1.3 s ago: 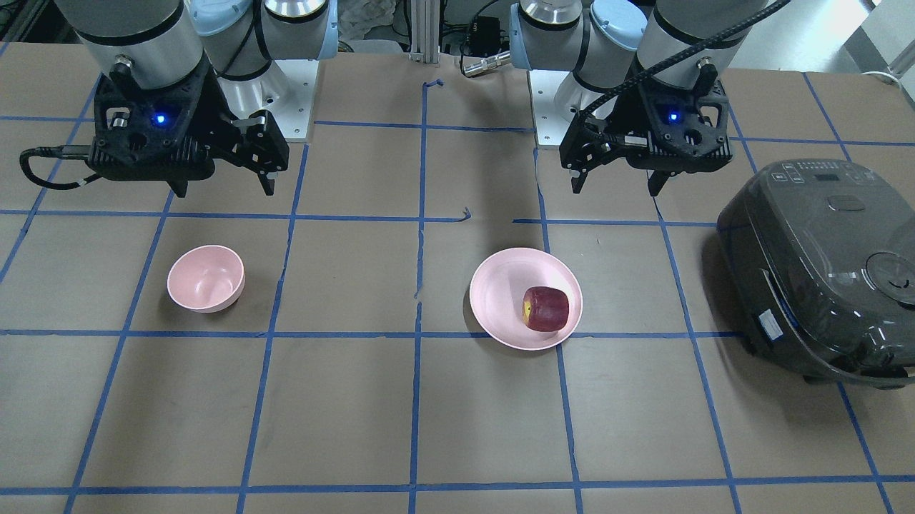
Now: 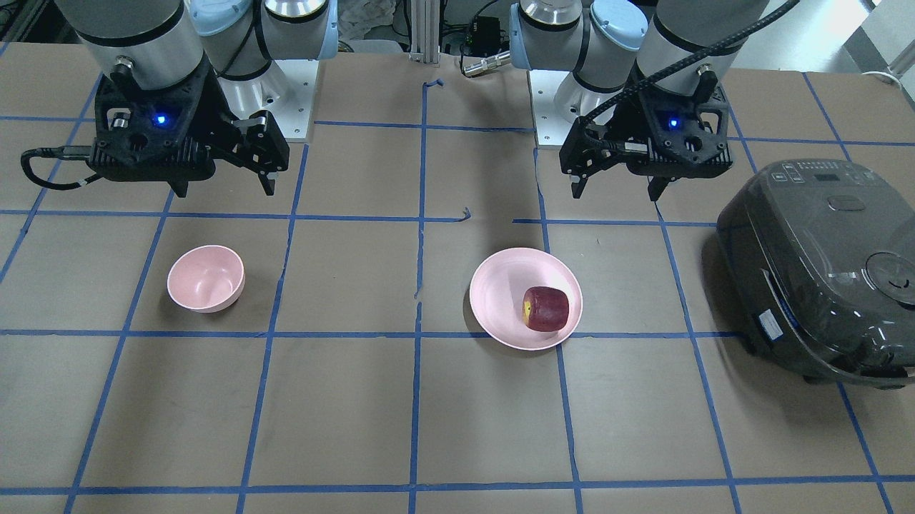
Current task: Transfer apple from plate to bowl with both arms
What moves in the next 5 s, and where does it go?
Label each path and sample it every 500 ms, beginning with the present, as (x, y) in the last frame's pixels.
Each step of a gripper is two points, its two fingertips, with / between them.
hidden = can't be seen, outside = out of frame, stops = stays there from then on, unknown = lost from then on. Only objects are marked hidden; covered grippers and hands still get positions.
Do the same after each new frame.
dark red apple: (545, 308) (545, 308) (545, 308) (545, 308) (545, 308) (545, 308) (545, 308) (545, 308) (545, 308) (538, 302) (525, 289)
small pink bowl: (206, 278) (206, 278) (206, 278) (206, 278) (206, 278) (206, 278) (206, 278) (207, 282) (209, 288) (241, 288) (297, 281)
robot's left gripper: (647, 197)/(578, 195) (647, 195)/(578, 194) (646, 197)/(577, 195) (646, 202)/(576, 200) (643, 209)/(574, 207) (624, 257)/(561, 256) (594, 292)/(540, 293) (573, 303)/(526, 304) (569, 312)/(527, 314) (570, 309)/(534, 311) (563, 293)/(525, 295)
robot's right gripper: (268, 188)/(189, 190) (268, 189)/(189, 190) (268, 189)/(189, 190) (268, 188)/(189, 190) (253, 198)/(176, 198) (191, 236)/(122, 234) (184, 276)/(128, 274) (198, 288)/(155, 287) (181, 287)/(177, 287) (223, 295)/(221, 295) (313, 277)/(311, 277)

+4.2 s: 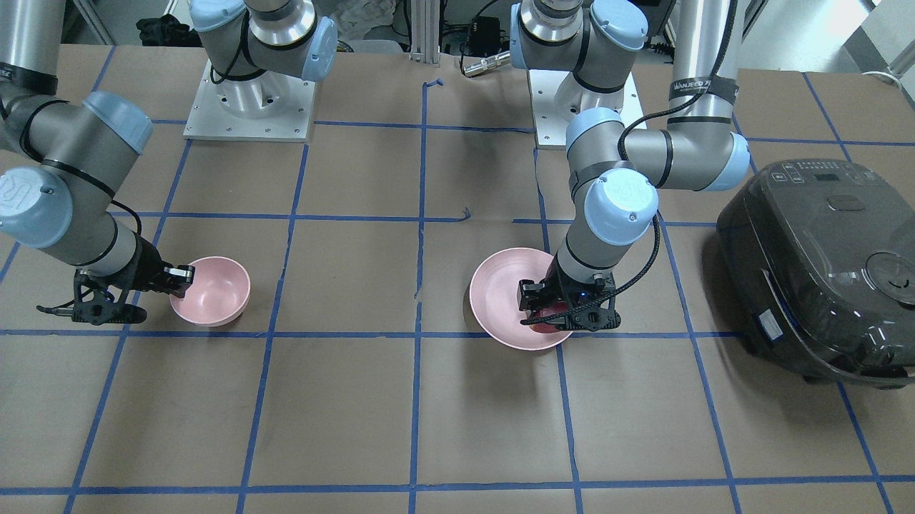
dark red apple: (545, 308) (532, 296) (520, 284) (494, 272) (447, 266) (390, 268) (353, 271) (350, 276) stops
small pink bowl: (210, 291) (266, 285) (322, 278) (352, 274) stops
robot's left gripper: (566, 313)/(531, 315) (571, 303)/(533, 305) (550, 285)/(511, 287) (522, 273)/(484, 275) (464, 261)/(424, 263) (386, 262)/(347, 265) (371, 270)/(333, 274) (372, 271)/(335, 276) (373, 266)/(328, 269) (439, 253)/(391, 255) (616, 248)/(564, 249)
robot's right gripper: (184, 291)/(182, 291) (272, 290)/(270, 289) (322, 272)/(319, 272) (324, 279)/(291, 279) (302, 235)/(236, 233) (281, 197)/(208, 194) (274, 206)/(198, 202) stops

